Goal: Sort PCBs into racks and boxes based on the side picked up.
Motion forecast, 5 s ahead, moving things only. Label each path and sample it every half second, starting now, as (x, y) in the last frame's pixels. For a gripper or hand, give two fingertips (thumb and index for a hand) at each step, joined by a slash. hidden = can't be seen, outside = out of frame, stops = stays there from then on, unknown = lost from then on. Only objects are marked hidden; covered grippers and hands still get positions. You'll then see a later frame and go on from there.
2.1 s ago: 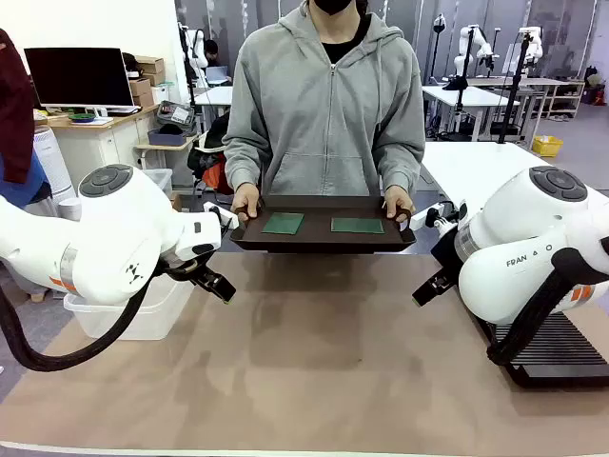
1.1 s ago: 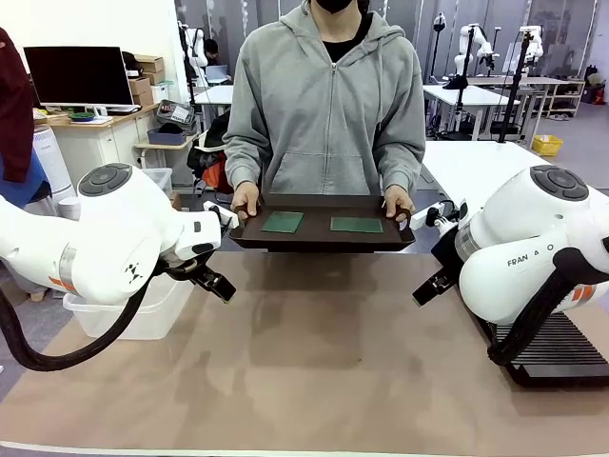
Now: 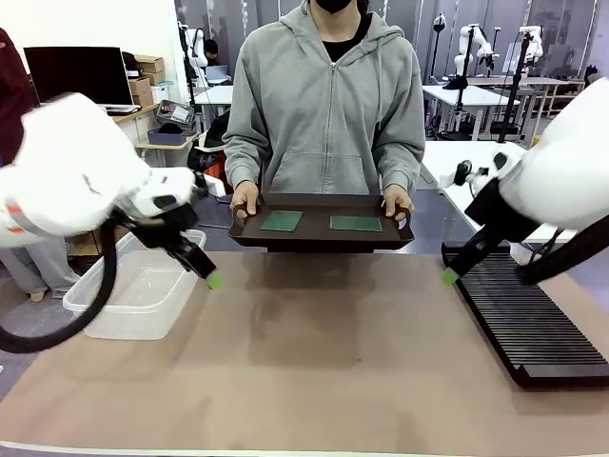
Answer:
robot's left gripper: (219, 291)/(197, 273) (175, 225)/(159, 210) (171, 216)/(156, 201) (161, 193)/(147, 176) (114, 136)/(102, 113) (83, 103)/(67, 72) (42, 74)/(21, 37) (23, 79)/(3, 49) (21, 77)/(0, 46) outside outside
robot's right gripper: (467, 261)/(444, 282) (510, 200)/(499, 216) (520, 192)/(512, 206) (533, 174)/(525, 188) (588, 103)/(585, 115) outside outside outside outside outside outside

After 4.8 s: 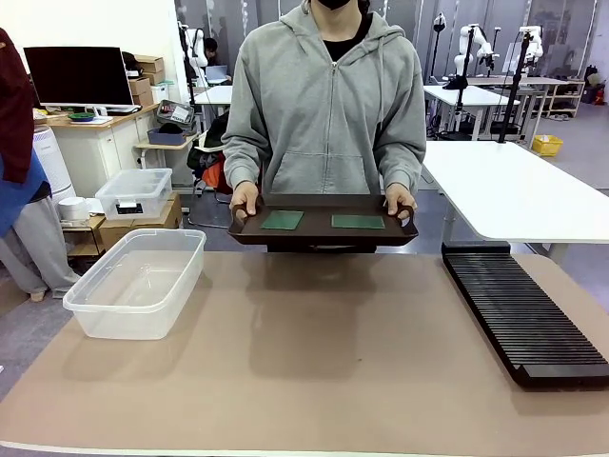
green circuit board: (358, 221) (358, 220) (357, 220) (357, 219) (357, 219) (358, 220) (359, 221) (358, 223) (360, 218) (377, 188) (398, 152)
hand on the right: (392, 214)/(402, 218) (391, 213)/(401, 217) (390, 212)/(401, 216) (390, 212)/(401, 216) (390, 212)/(401, 216) (391, 213)/(401, 217) (393, 214)/(402, 218) (372, 201)/(396, 210) (370, 207)/(383, 217) (381, 184)/(391, 194) (395, 151)/(404, 161)

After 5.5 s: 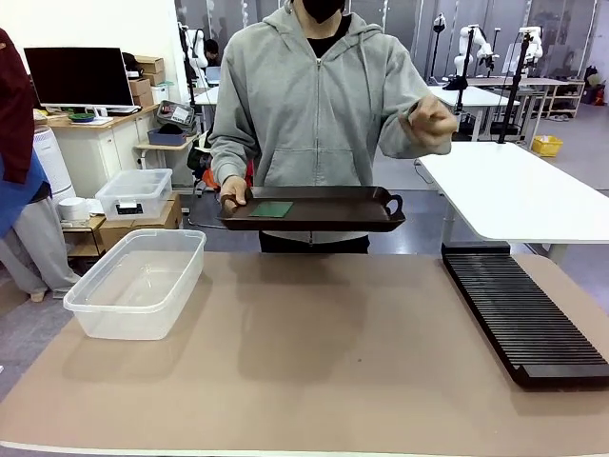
dark brown tray: (312, 209) (305, 205) (298, 200) (304, 203) (311, 205) (314, 205) stops
green circuit board: (419, 116) (412, 126) (404, 136) (404, 144) (404, 152) (406, 153) (405, 155) (407, 157) (410, 161) (417, 164) (420, 165)
hand on the right: (409, 119)/(418, 128) (412, 125)/(422, 135) (414, 130)/(425, 143) (413, 137)/(421, 152) (412, 144)/(417, 161) (414, 146)/(418, 162) (412, 147)/(417, 164) (415, 150)/(420, 167) (419, 154)/(423, 171) (429, 158)/(427, 176) (432, 160)/(428, 179)

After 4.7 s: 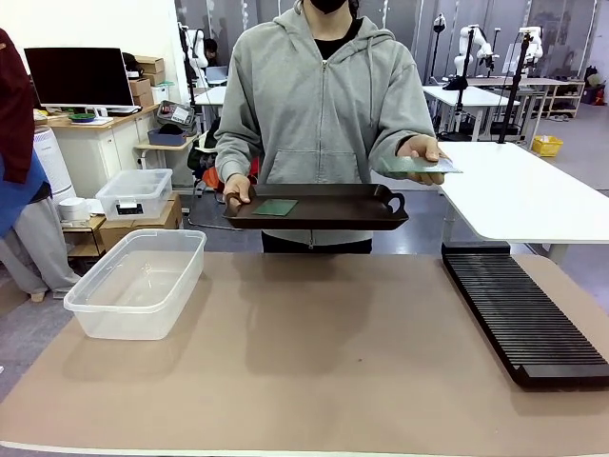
dark brown tray: (316, 208) (315, 209) (313, 210) (312, 211) (312, 212) (311, 212) (311, 213) (310, 213) (309, 214) stops
robot's right gripper: outside (596, 139)/(595, 81) (534, 160)/(532, 106) (490, 174)/(488, 122) (474, 179)/(473, 130) (472, 185)/(471, 136) (467, 182)/(471, 132) (455, 183)/(458, 134) (442, 184)/(444, 137) (435, 177)/(437, 141) (435, 165)/(436, 151)

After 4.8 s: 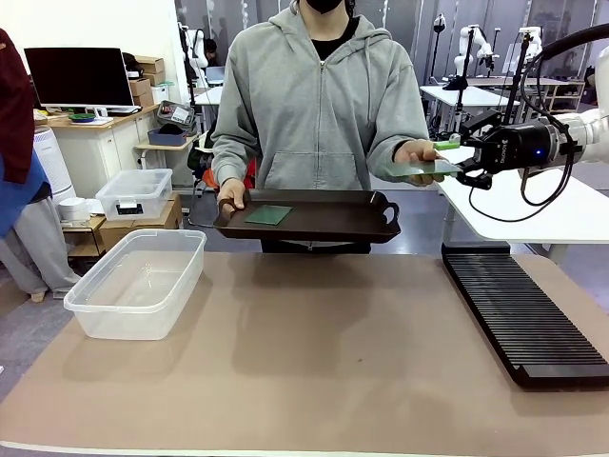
dark brown tray: (306, 216) (303, 217) (305, 217) (304, 217) (298, 218) (285, 217) (286, 215) (299, 212) (303, 210) stops
green circuit board: (422, 168) (424, 162) (425, 161) (425, 161) (425, 161) (425, 161) (425, 160) (442, 153) (486, 156) (539, 169) (546, 192)
green circuit board: (268, 214) (266, 215) (267, 215) (267, 215) (261, 215) (250, 214) (251, 212) (261, 210) stops
hand on the left: (240, 208)/(227, 211) (238, 208)/(226, 211) (239, 208)/(227, 211) (239, 208)/(226, 211) (234, 208)/(222, 211) (223, 206)/(210, 209) (223, 204)/(211, 207) (233, 203)/(221, 205) stops
hand on the right: (429, 159)/(426, 181) (431, 149)/(429, 175) (432, 147)/(431, 173) (433, 147)/(431, 173) (452, 133)/(446, 180) (461, 134)/(462, 183) (408, 172)/(415, 202) (379, 198)/(386, 215) (382, 201)/(388, 214) stops
robot's right gripper: (435, 160)/(435, 157) (436, 159)/(436, 157) (438, 159)/(438, 157) (438, 159)/(438, 157) (438, 159)/(438, 157) (438, 159)/(438, 157) (438, 159)/(438, 157) (447, 156)/(447, 155) (496, 143)/(497, 142) (556, 167)/(557, 167) (566, 168)/(567, 167)

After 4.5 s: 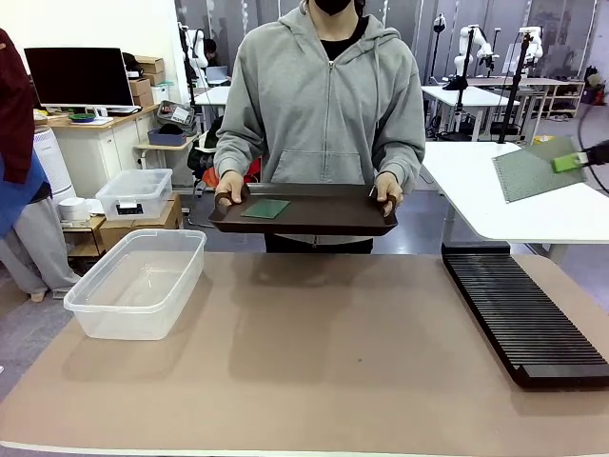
green circuit board: (539, 169) (546, 192) (554, 214) (561, 232) (563, 237) (565, 237) (557, 243) (544, 255) (529, 265) (521, 271) (518, 277)
hand on the right: (381, 200)/(386, 213) (380, 204)/(386, 214) (379, 207)/(386, 214) (378, 211)/(386, 215) stops
robot's right gripper: (556, 167)/(557, 167) (566, 168)/(567, 167) (557, 206)/(558, 206) (575, 231)/(576, 231) (576, 236)/(577, 236) (580, 233)/(581, 234) (574, 239)/(574, 240) (553, 253)/(554, 253) (540, 263)/(541, 263) (529, 270)/(530, 270) (526, 275)/(527, 276)

